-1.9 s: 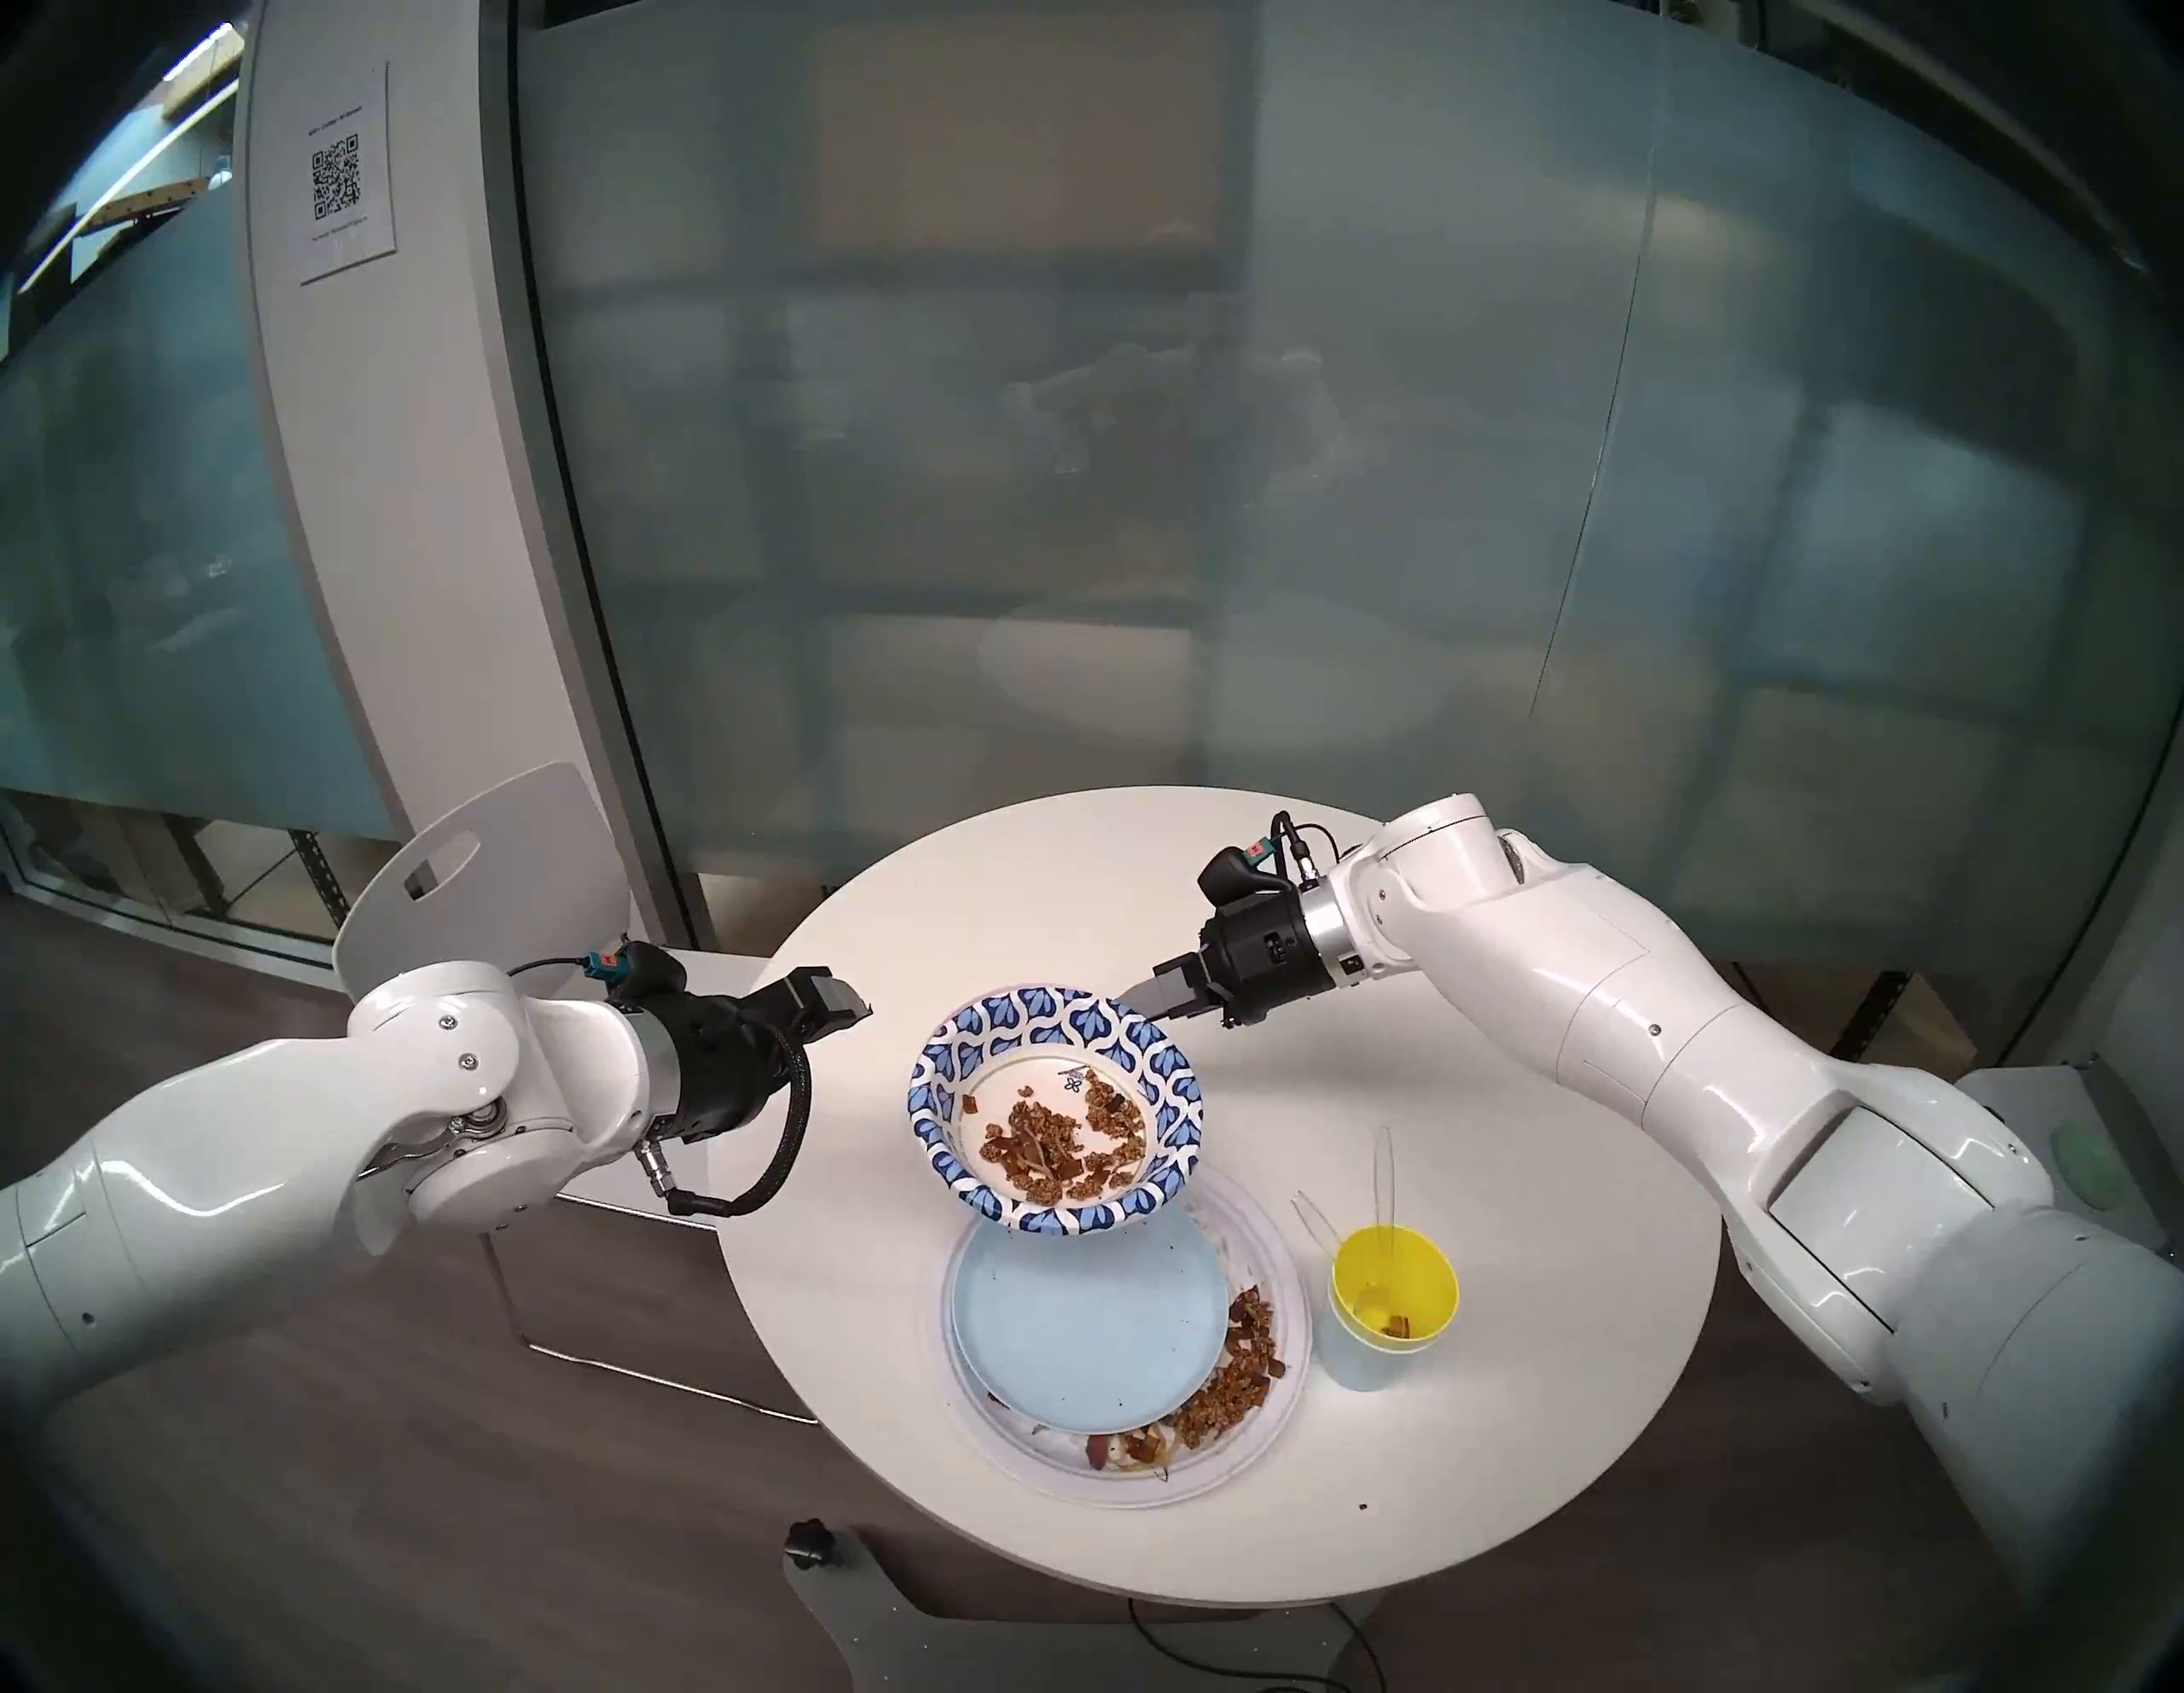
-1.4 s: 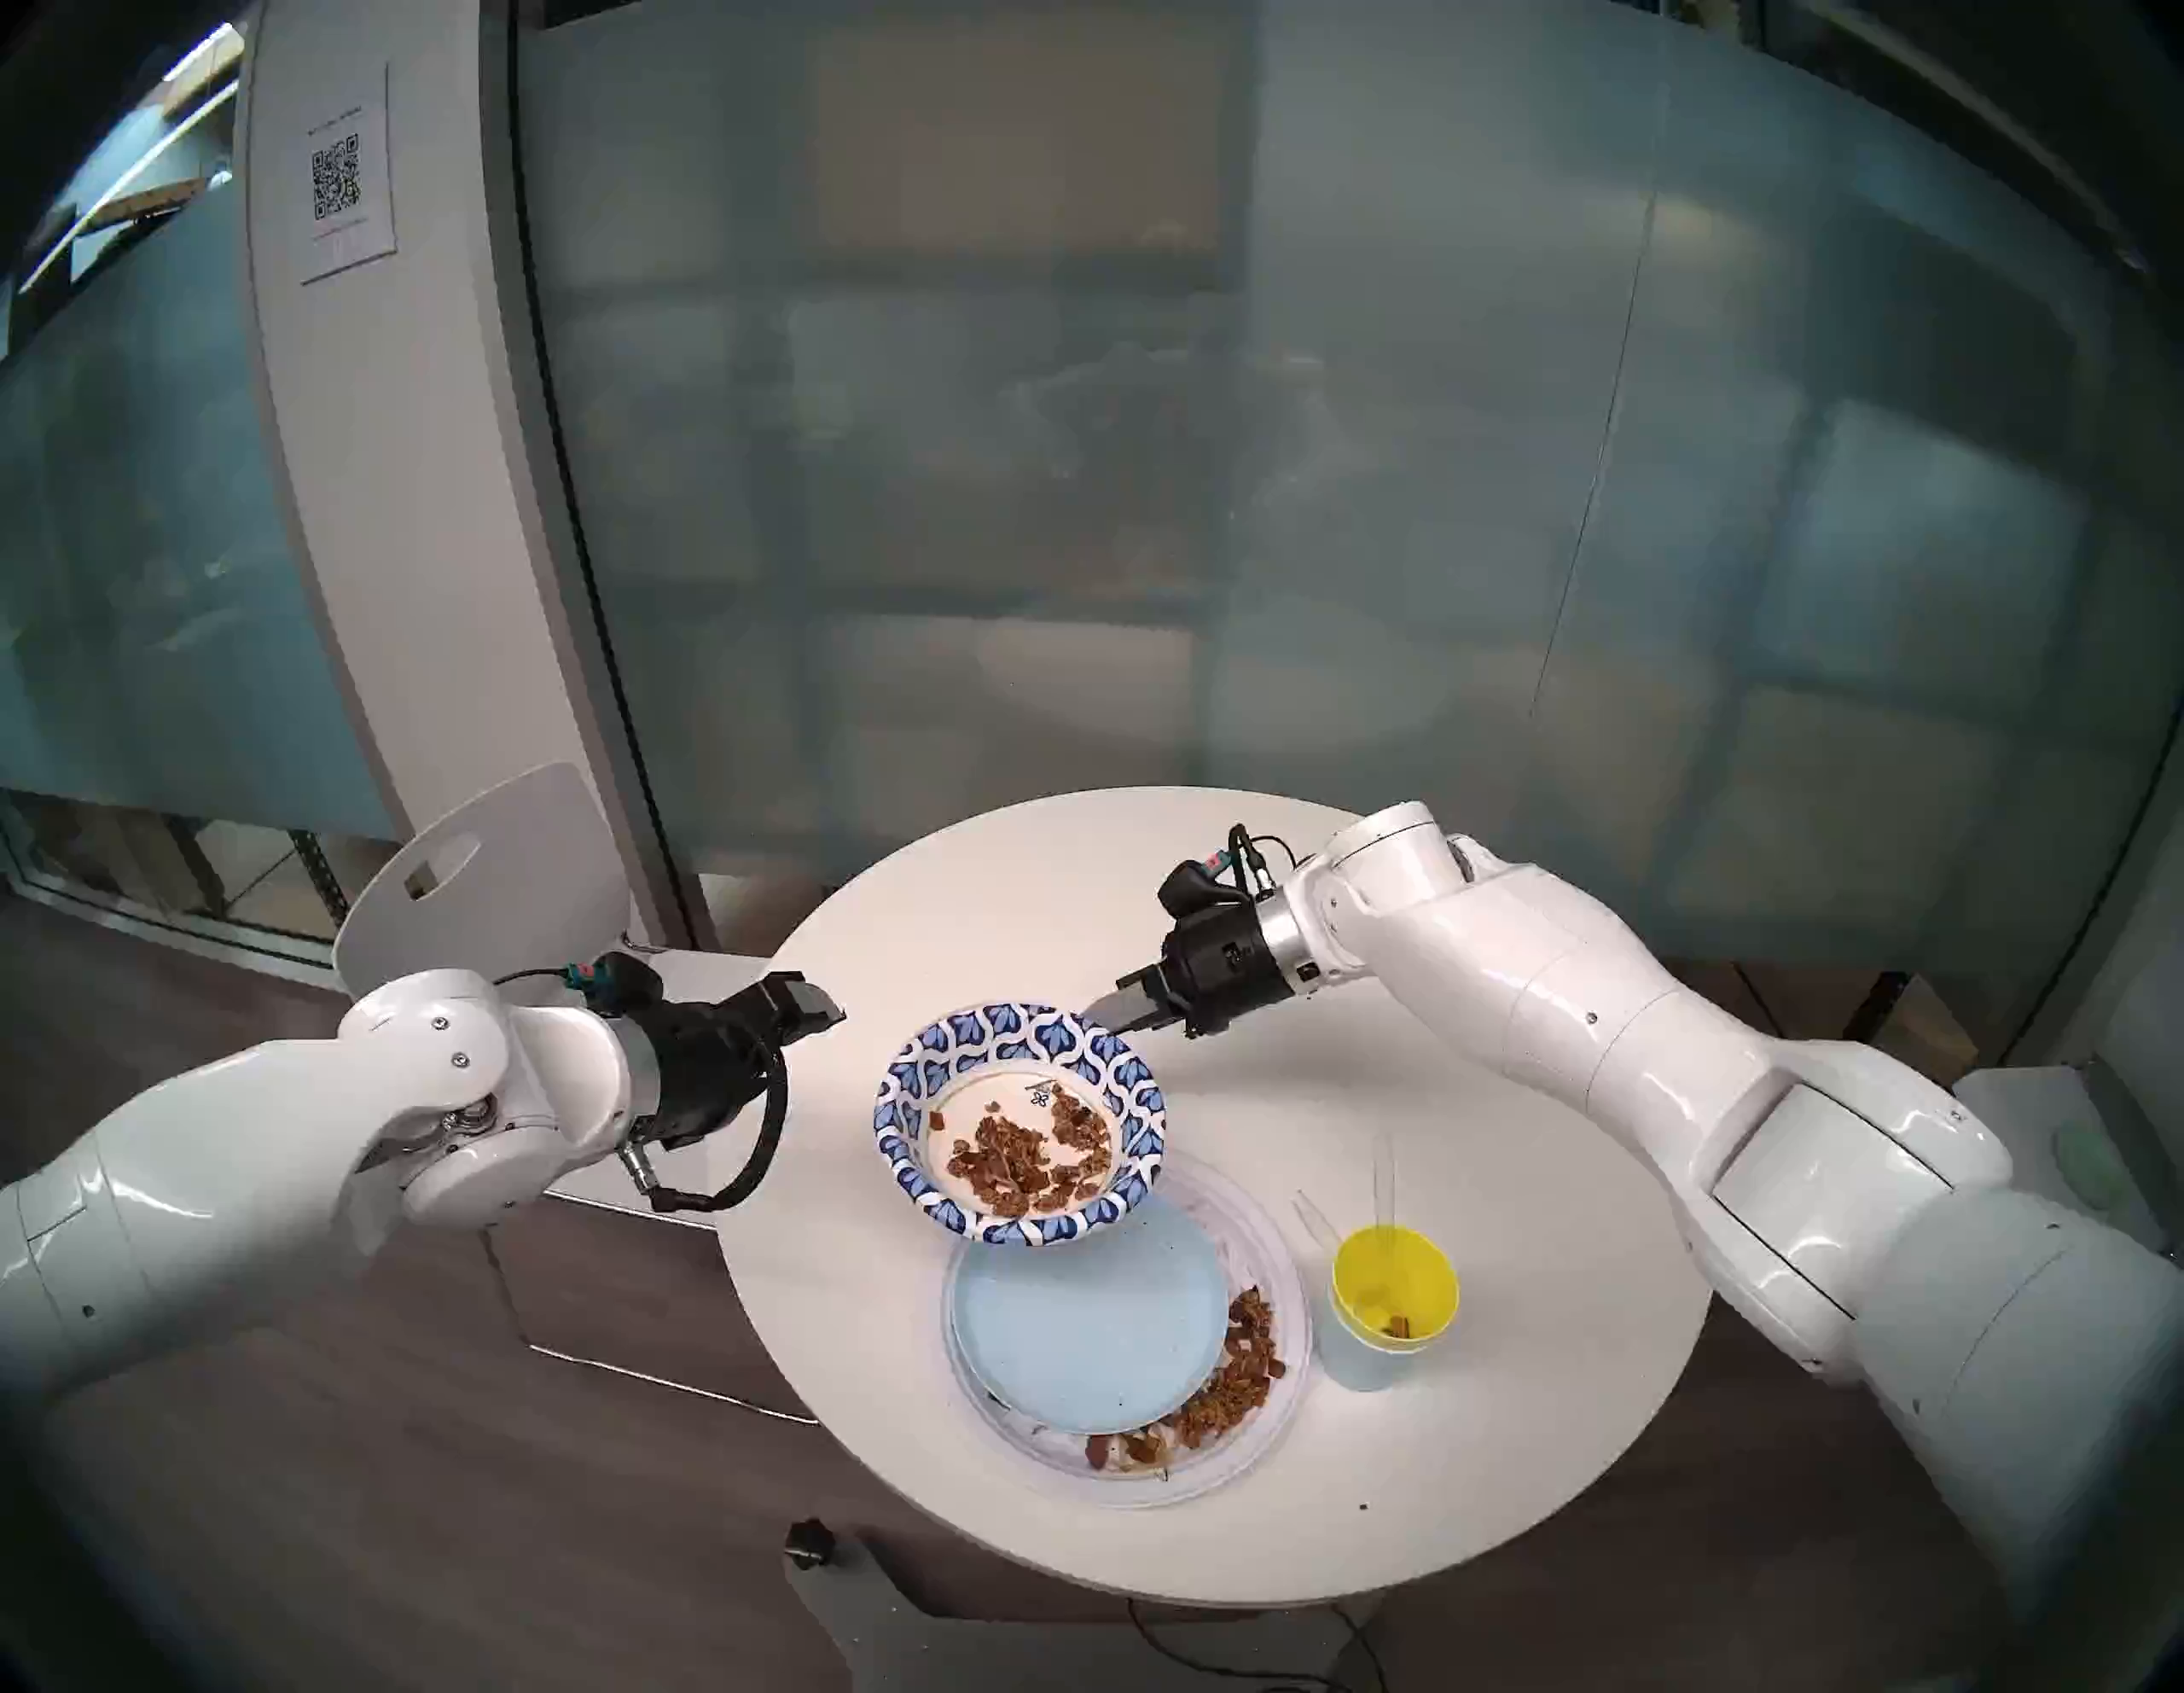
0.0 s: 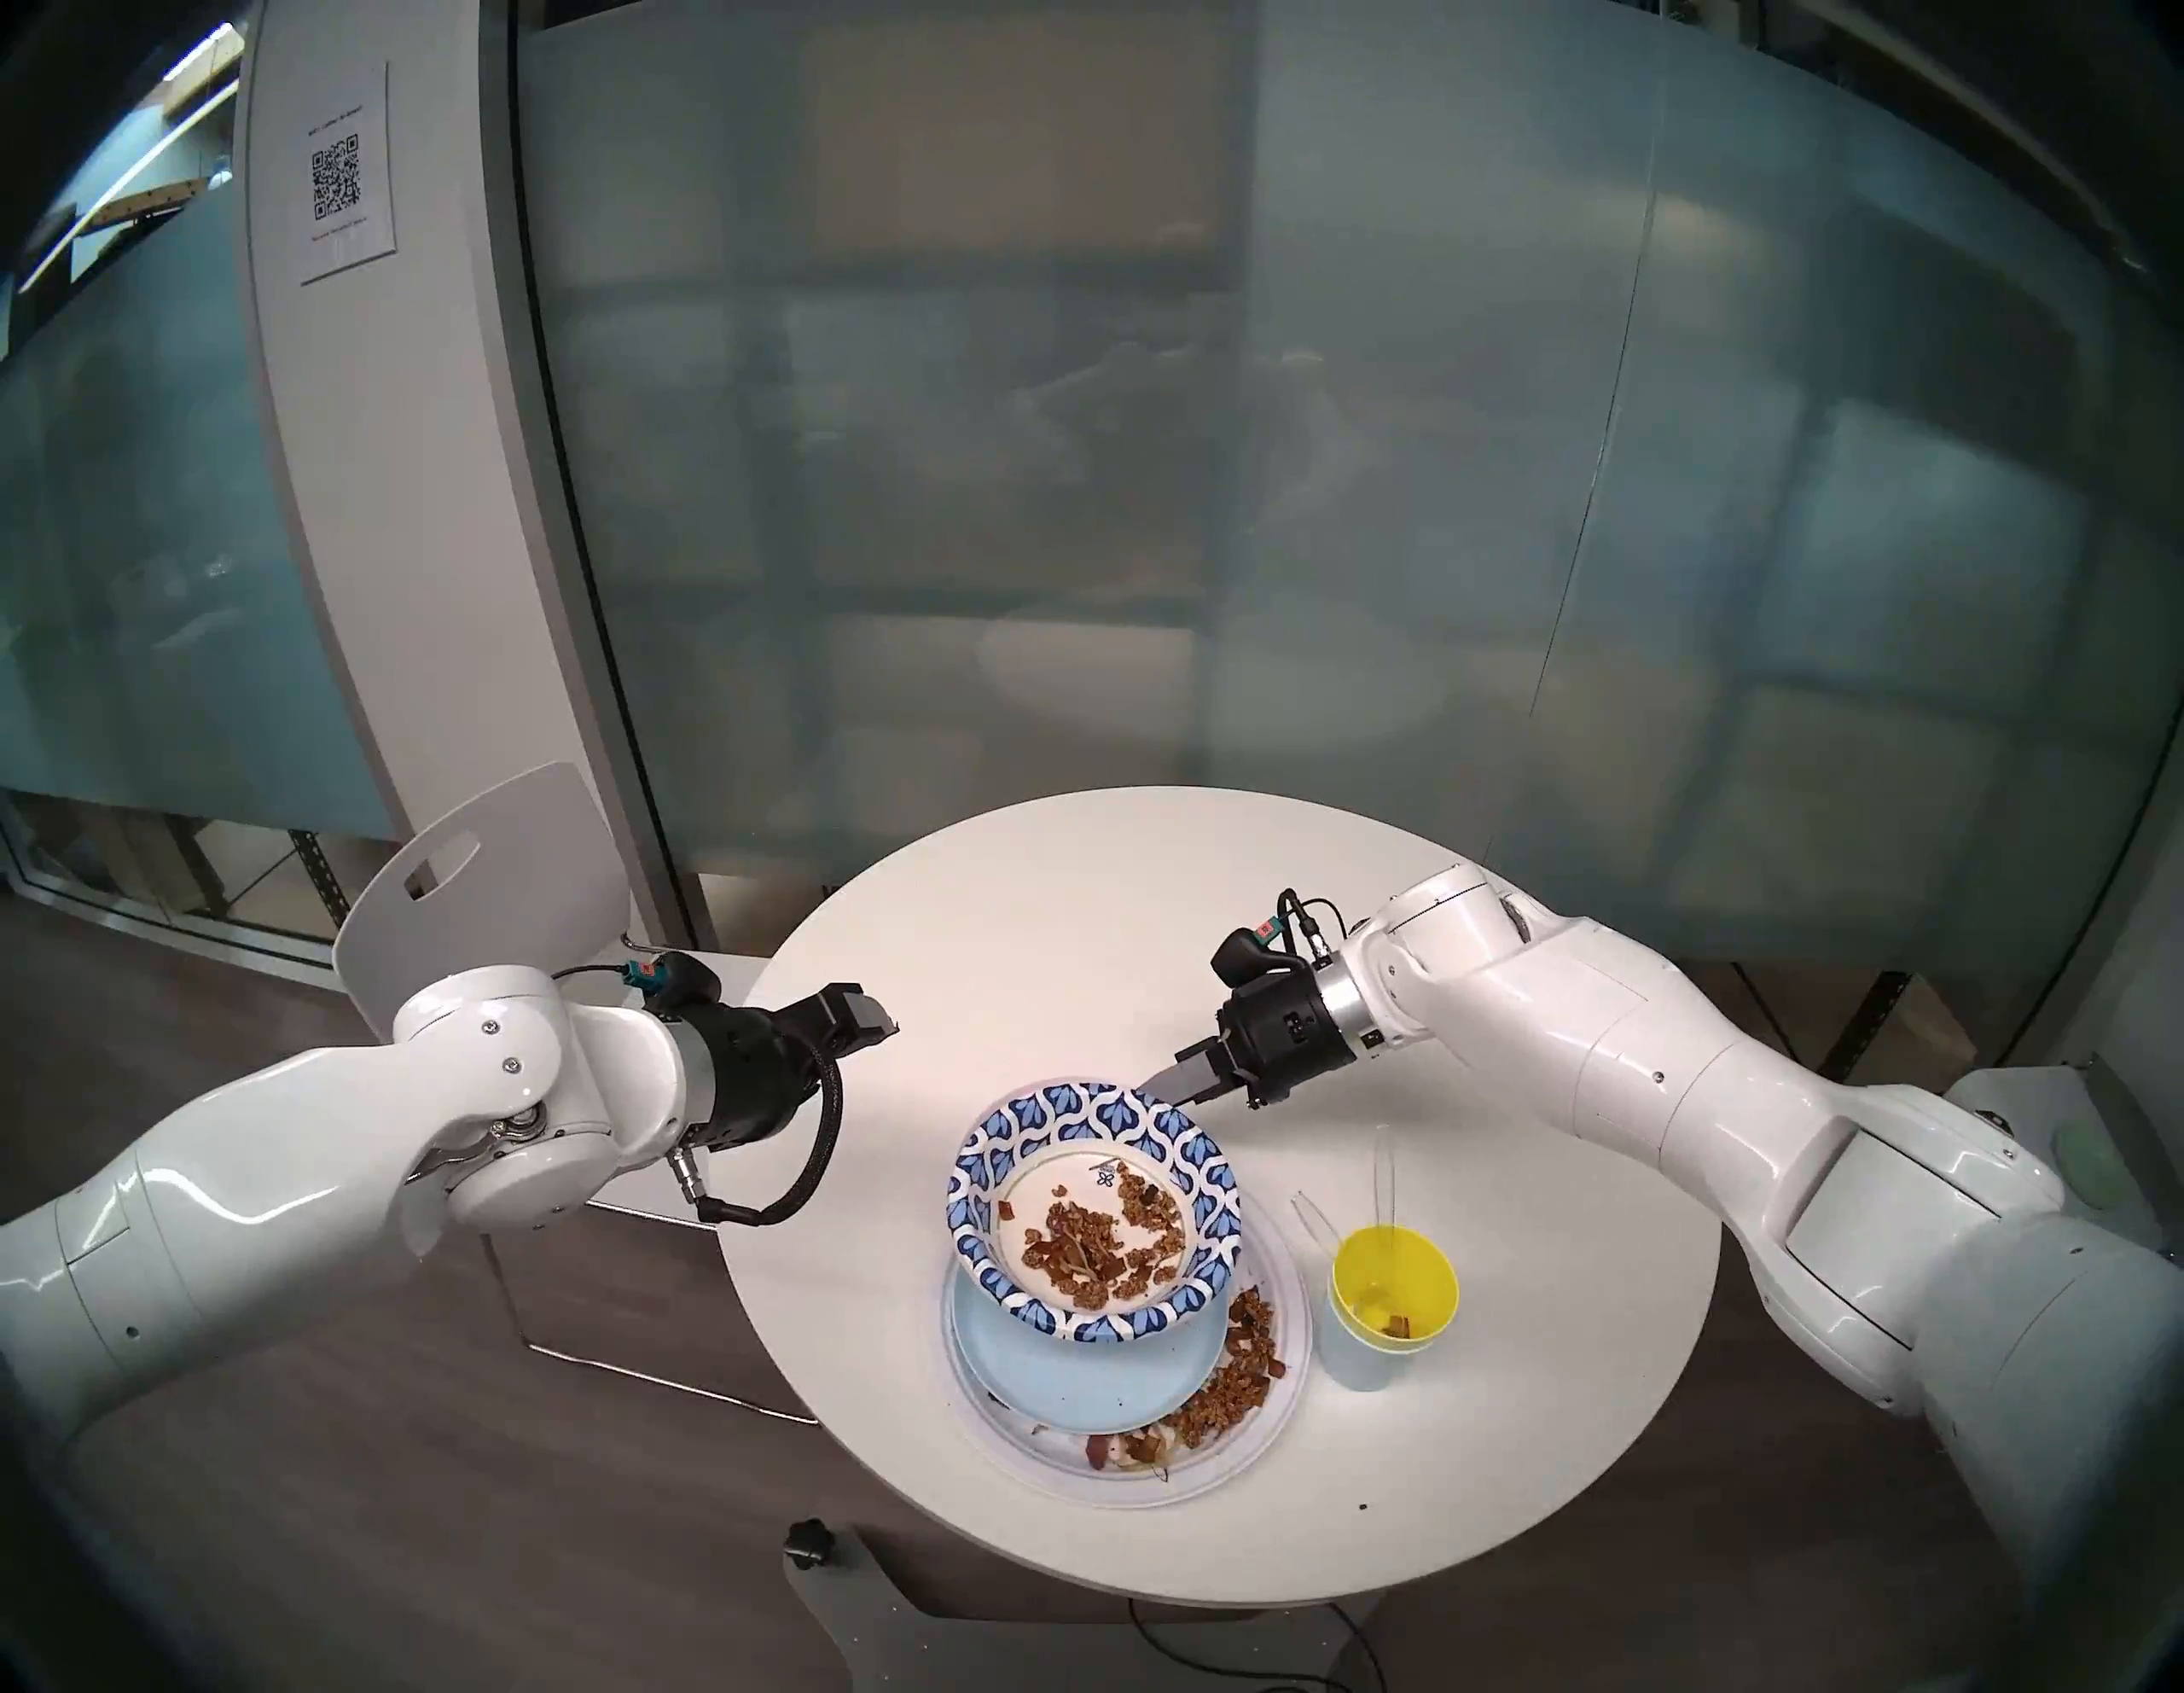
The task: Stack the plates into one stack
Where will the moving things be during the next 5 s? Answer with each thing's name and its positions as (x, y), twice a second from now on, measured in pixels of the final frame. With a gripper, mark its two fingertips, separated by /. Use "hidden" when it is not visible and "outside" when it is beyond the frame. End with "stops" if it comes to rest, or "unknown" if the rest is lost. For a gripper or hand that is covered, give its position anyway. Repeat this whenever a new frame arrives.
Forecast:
blue patterned paper bowl: (1092, 1208) (1106, 1246) (1095, 1249) (1089, 1263) (1102, 1283) (1095, 1290) (1095, 1300) (1095, 1316) stops
robot's left gripper: (814, 1083)/(889, 1025) (828, 1079)/(903, 1021) (829, 1079)/(904, 1020) (823, 1082)/(897, 1022) (824, 1084)/(899, 1026) (829, 1084)/(905, 1026) (832, 1084)/(907, 1026) (834, 1082)/(909, 1024) (835, 1079)/(910, 1020) (866, 1061)/(942, 1003) (891, 1051)/(972, 1000)
robot's right gripper: (1128, 1105)/(1126, 1106) (1137, 1131)/(1136, 1131) (1129, 1132)/(1127, 1133) (1120, 1139)/(1118, 1140) (1133, 1153)/(1132, 1154) (1124, 1162)/(1123, 1163) (1119, 1162)/(1117, 1163) (1124, 1142)/(1116, 1147) (1161, 1064)/(1132, 1079) (1227, 957)/(1201, 969) (1327, 953)/(1304, 967)

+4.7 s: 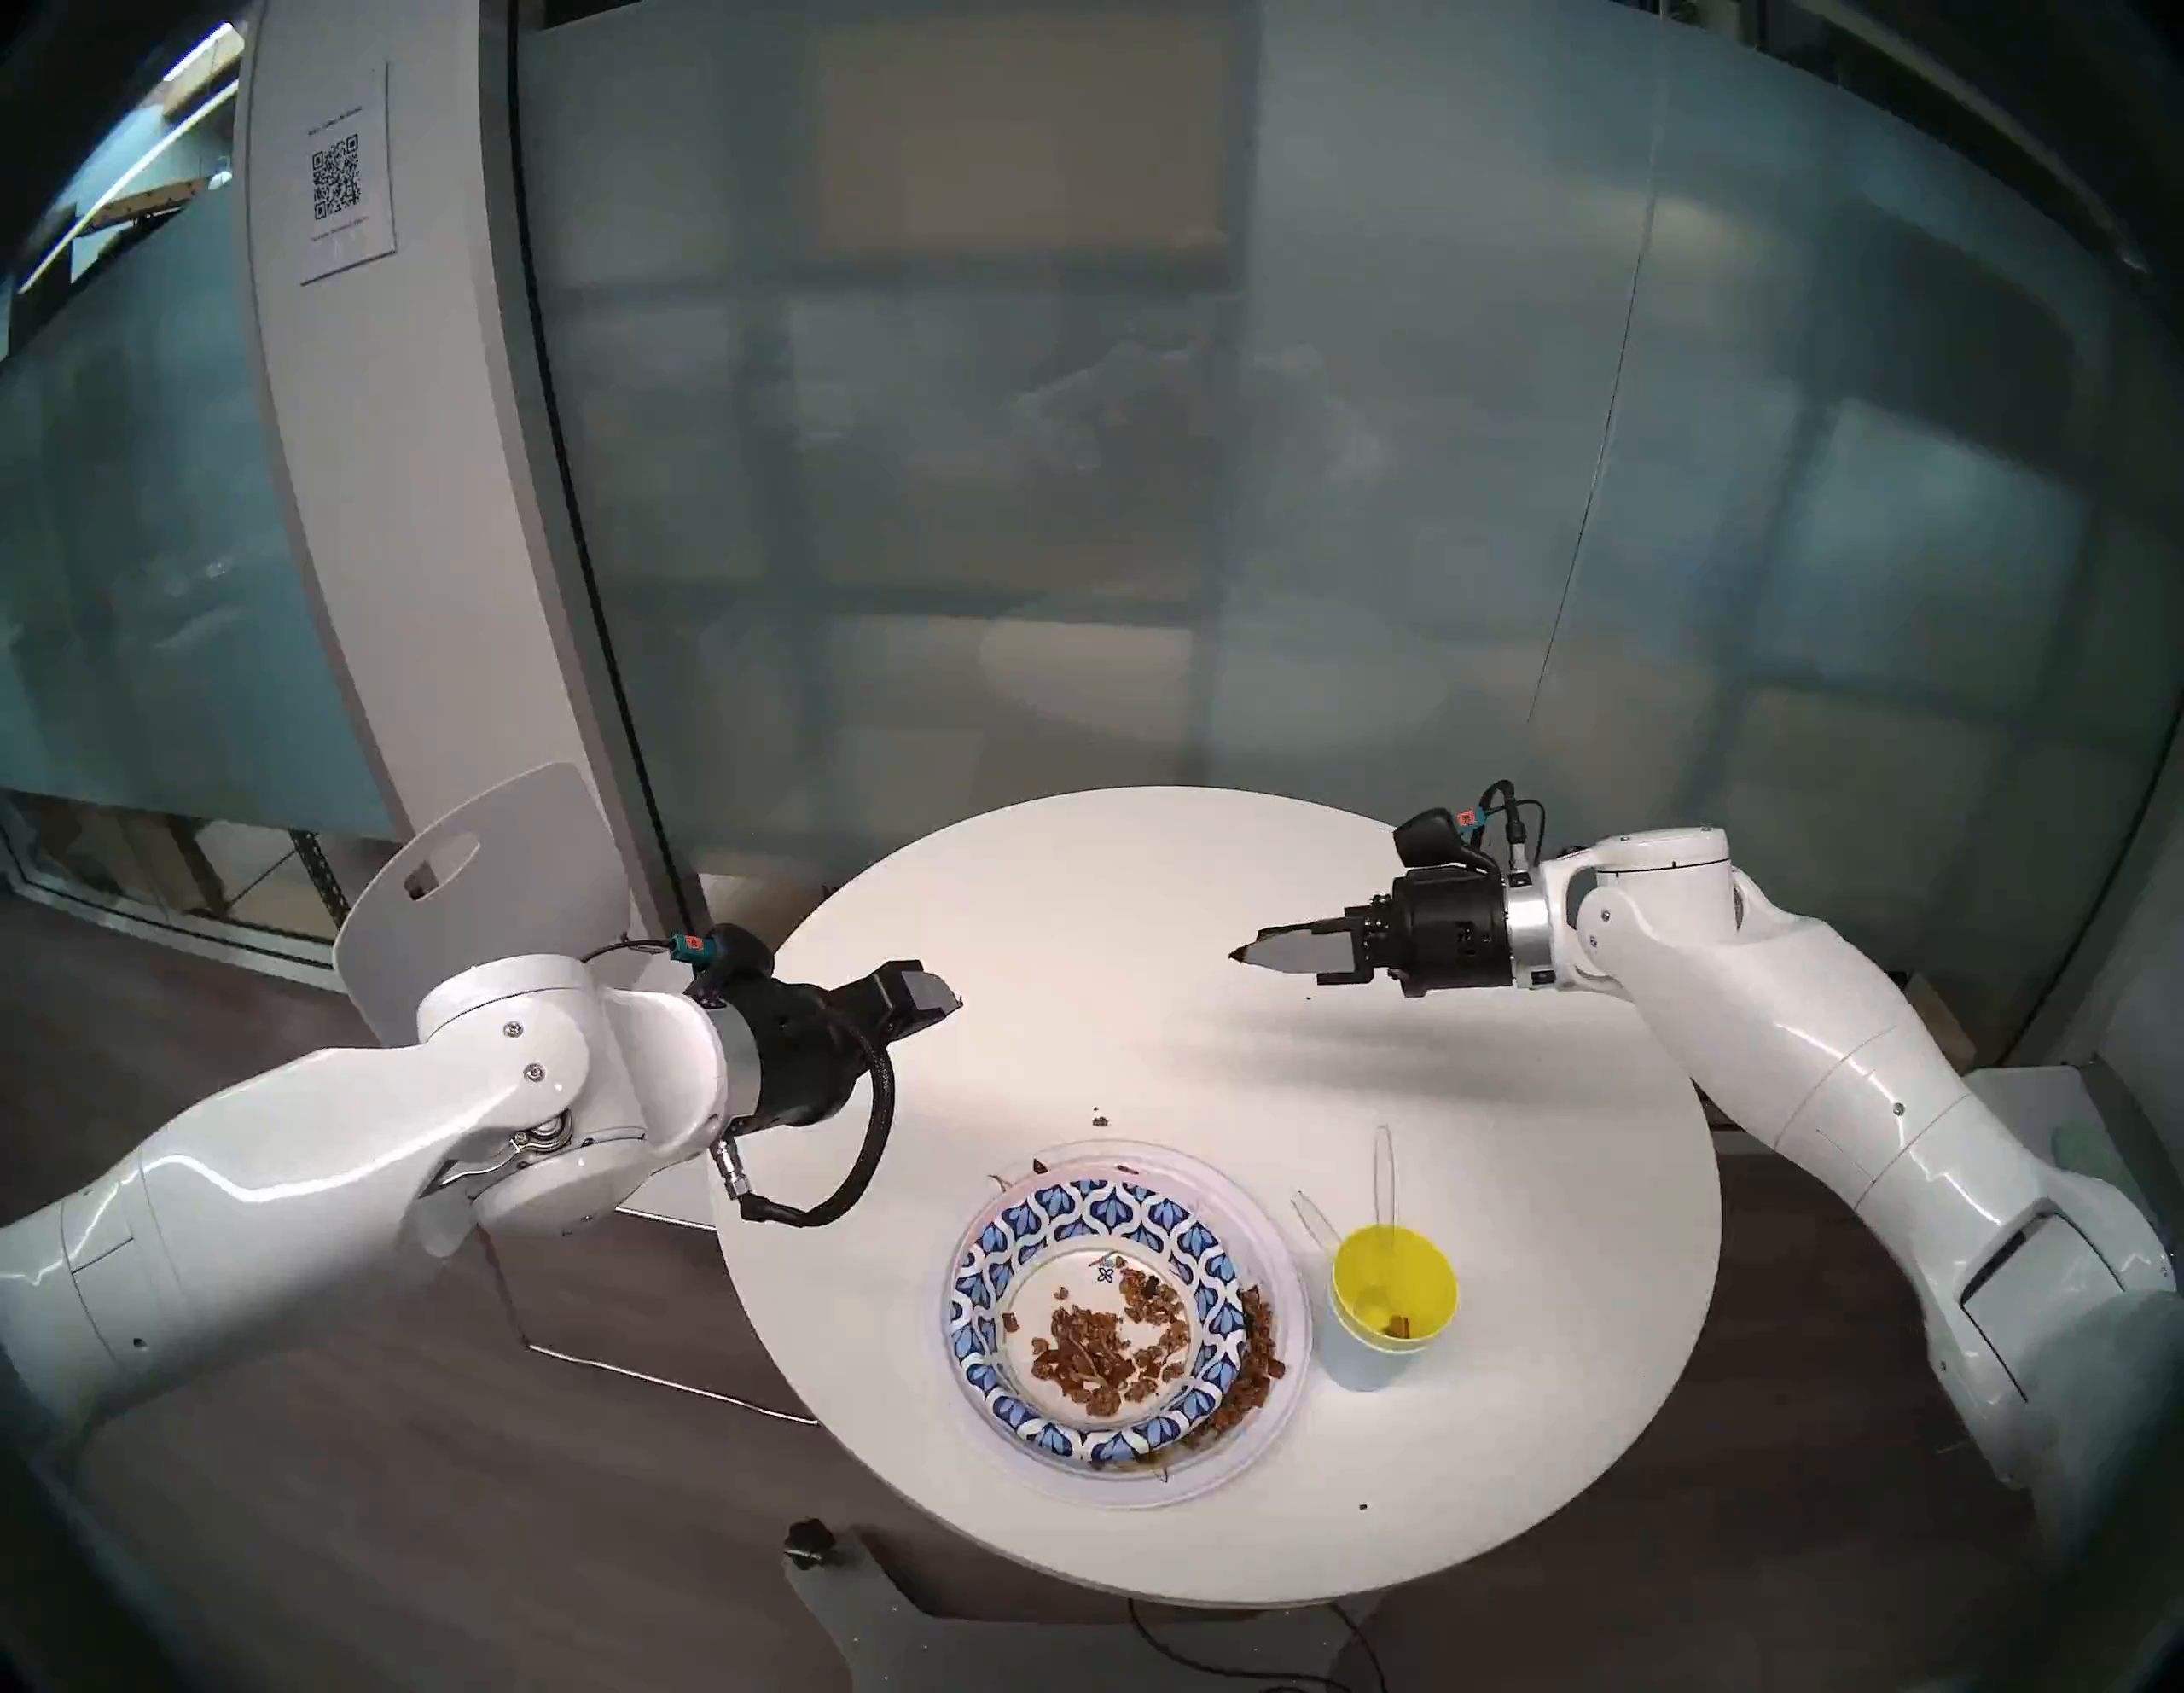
robot's left gripper: (875, 1054)/(952, 999) (901, 1055)/(983, 1006) (916, 1062)/(1001, 1017) (930, 1079)/(1017, 1037) (942, 1088)/(1031, 1048) (955, 1100)/(1046, 1060) (956, 1100)/(1047, 1061) (922, 1083)/(1009, 1040) stops
robot's right gripper: (1266, 941)/(1241, 953) (1342, 991)/(1320, 1009) (1364, 1057)/(1346, 1078) (1390, 1107)/(1367, 1134) (1415, 1105)/(1383, 1136) (1396, 1163)/(1360, 1201) (1391, 1200)/(1345, 1253) (1370, 1184)/(1319, 1239) (1366, 1169)/(1317, 1225) (1420, 1180)/(1376, 1236) (1453, 1215)/(1418, 1259)

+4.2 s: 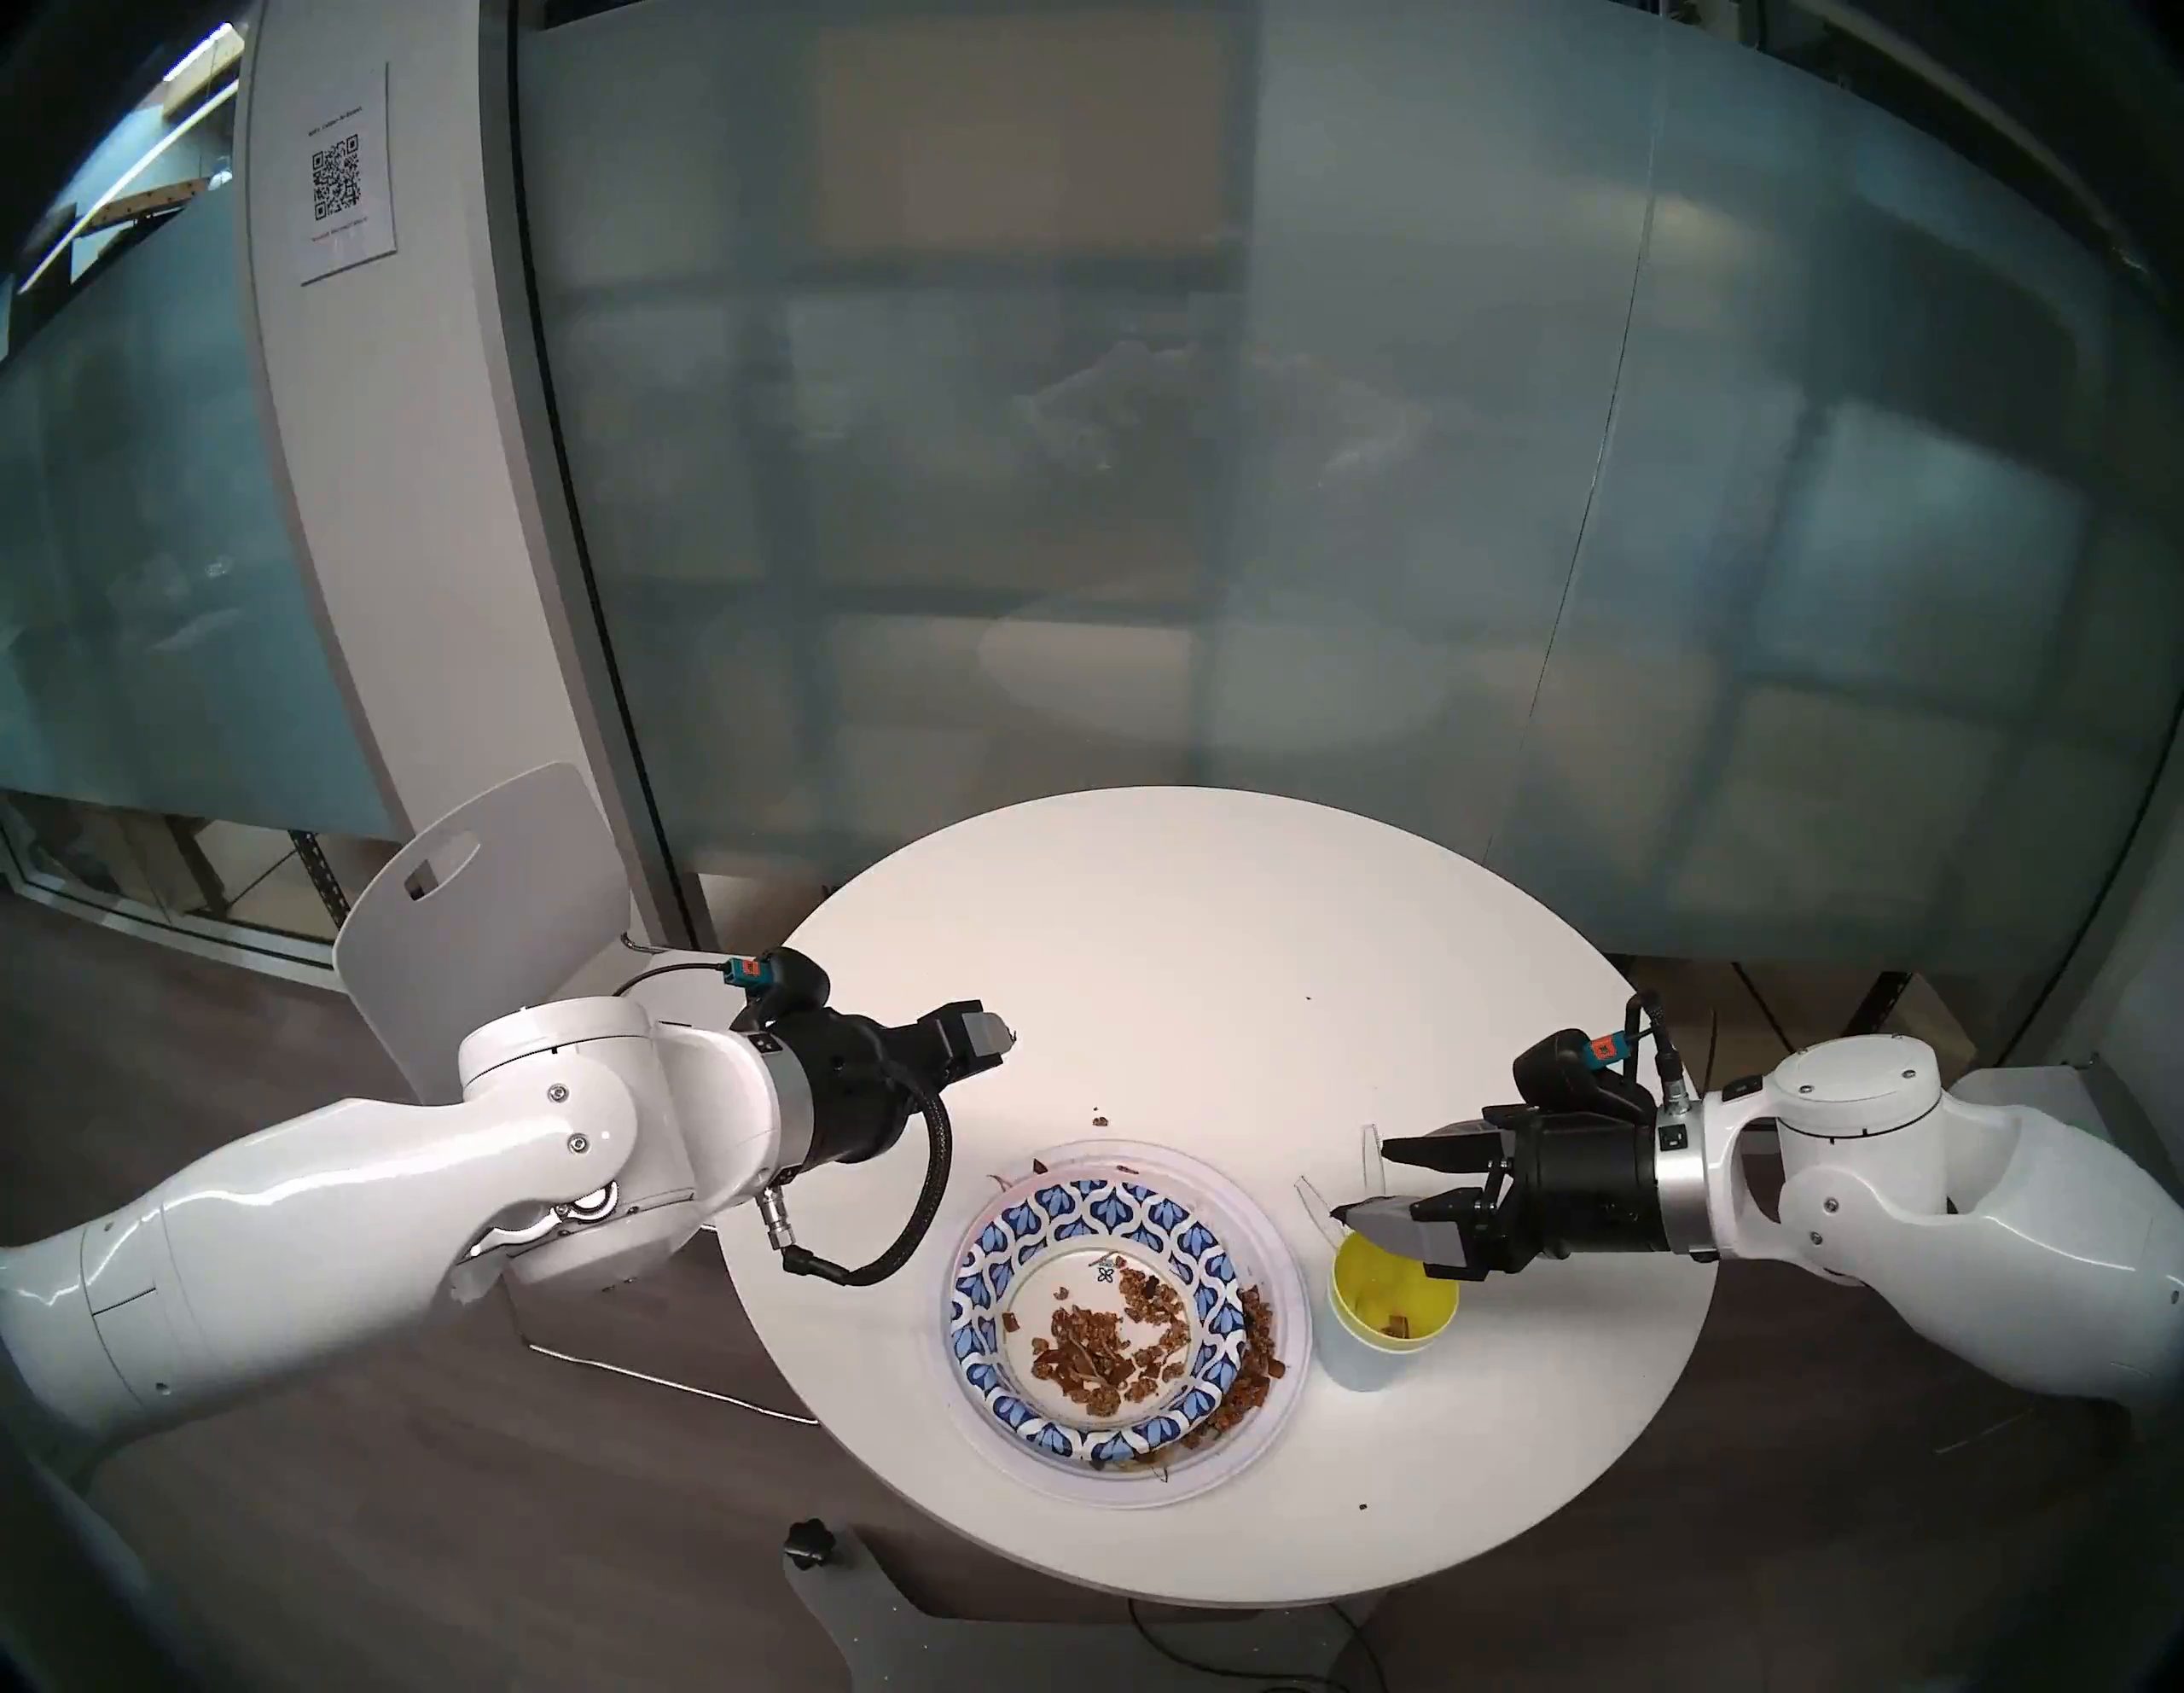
nested yellow and blue cups: (1386, 1307) (1389, 1306) (1392, 1305) (1396, 1304) (1399, 1310) (1401, 1311) (1403, 1310) (1397, 1285) (1383, 1242) (1340, 1197) (1247, 1243)
clear plastic utensil: (1375, 1222) (1384, 1221) (1393, 1220) (1403, 1219) (1388, 1224) (1380, 1229) (1374, 1232) (1379, 1207) (1384, 1159) (1347, 1106) (1260, 1143)
clear plastic utensil: (1348, 1249) (1356, 1246) (1364, 1242) (1372, 1239) (1360, 1262) (1360, 1275) (1362, 1283) (1362, 1248) (1356, 1188) (1317, 1141) (1229, 1177)
robot's right gripper: (1391, 1155)/(1343, 1210) (1438, 1197)/(1395, 1252) (1460, 1223)/(1427, 1264) (1464, 1250)/(1432, 1293) (1458, 1233)/(1428, 1277) (1446, 1221)/(1417, 1264) (1408, 1229)/(1385, 1268) (1397, 1231)/(1388, 1249) (1383, 1184)/(1381, 1187) (1346, 1128)/(1345, 1130) (1249, 1183)/(1248, 1186)

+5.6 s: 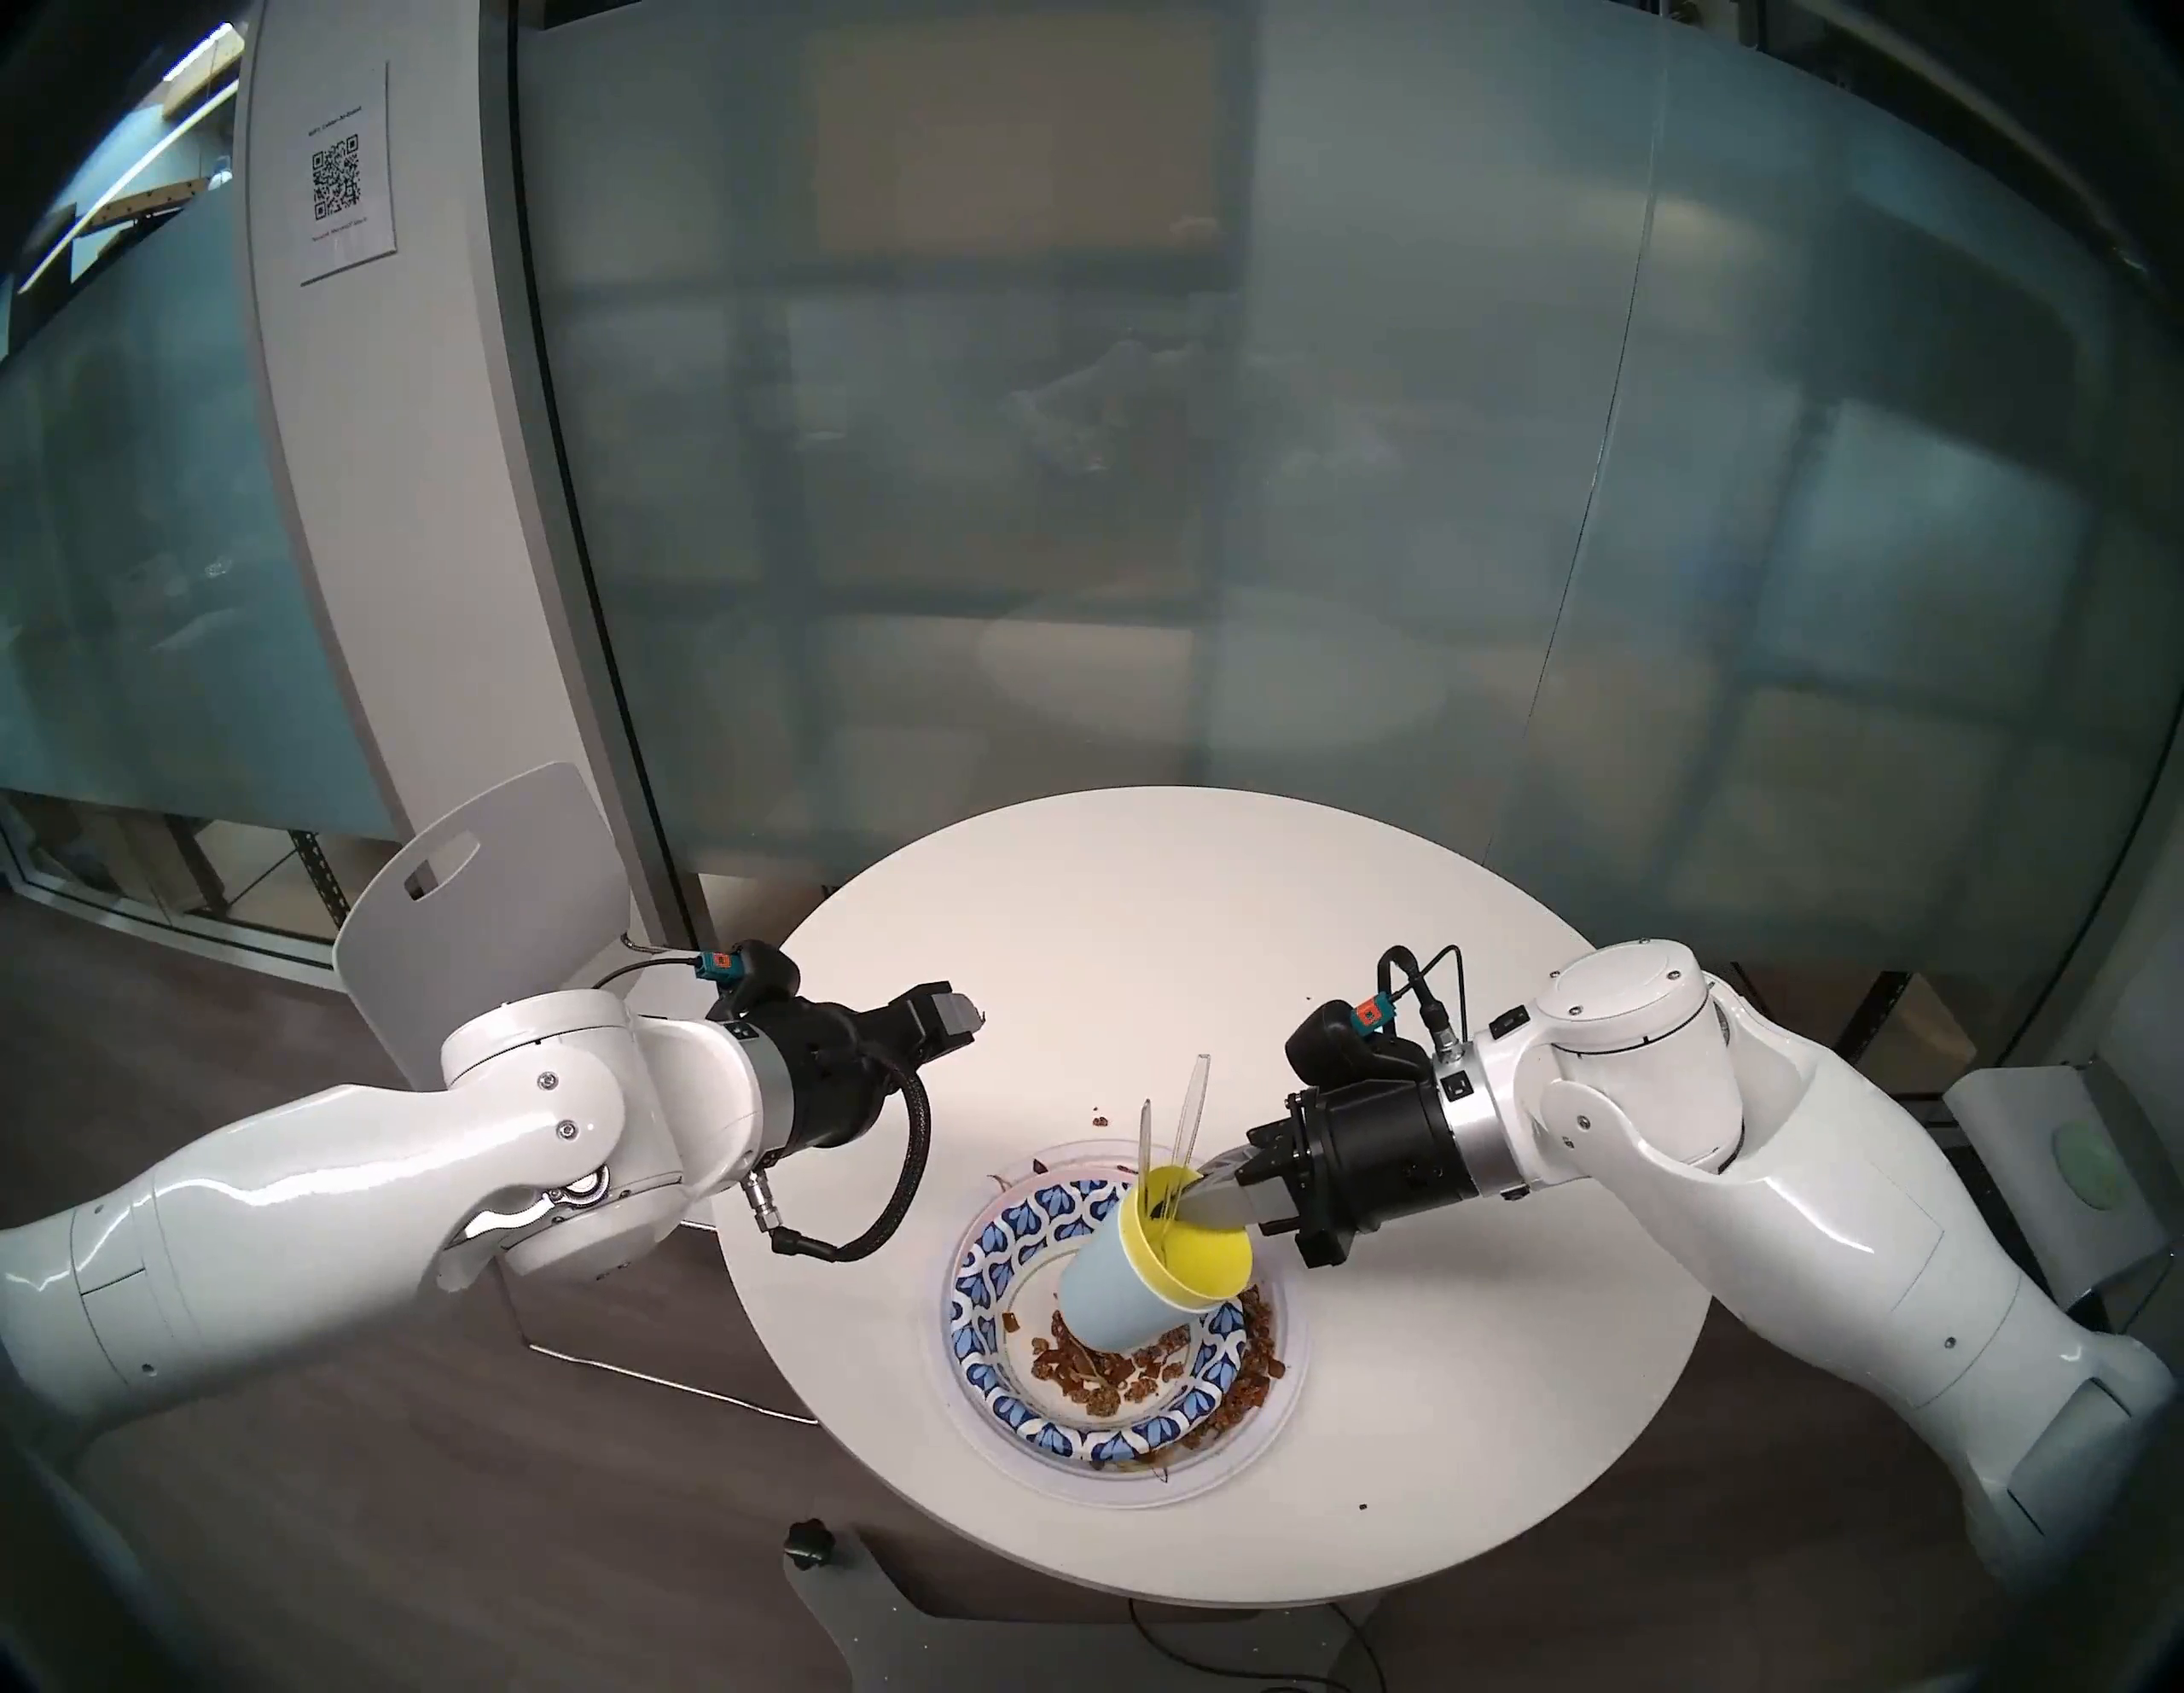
nested yellow and blue cups: (1157, 1260) (1106, 1273) (1083, 1281) (1080, 1288) (1106, 1295) (1131, 1303) (1142, 1334) stops
clear plastic utensil: (1174, 1167) (1123, 1188) (1100, 1193) (1097, 1210) (1123, 1272) (1148, 1333) (1183, 1405) (1191, 1428) stops
clear plastic utensil: (1140, 1198) (1089, 1215) (1066, 1224) (1064, 1242) (1097, 1294) (1130, 1345) (1153, 1393) stops
robot's left gripper: (890, 1065)/(974, 1015) (888, 1063)/(971, 1013) (887, 1063)/(970, 1013) (885, 1064)/(968, 1015) (885, 1062)/(968, 1013) (893, 1060)/(976, 1011) (894, 1057)/(976, 1008) (904, 1054)/(987, 1006) (950, 1054)/(1038, 1012) stops
robot's right gripper: (1165, 1200)/(1164, 1203) (1114, 1221)/(1113, 1223) (1090, 1216)/(1089, 1219) (1078, 1236)/(1077, 1239) (1108, 1211)/(1099, 1233) (1141, 1203)/(1128, 1238) (1161, 1154)/(1138, 1212) (1237, 1077)/(1204, 1142) (1344, 1012)/(1302, 1057) (1432, 1002)/(1386, 1028) (1459, 1025)/(1410, 1049)

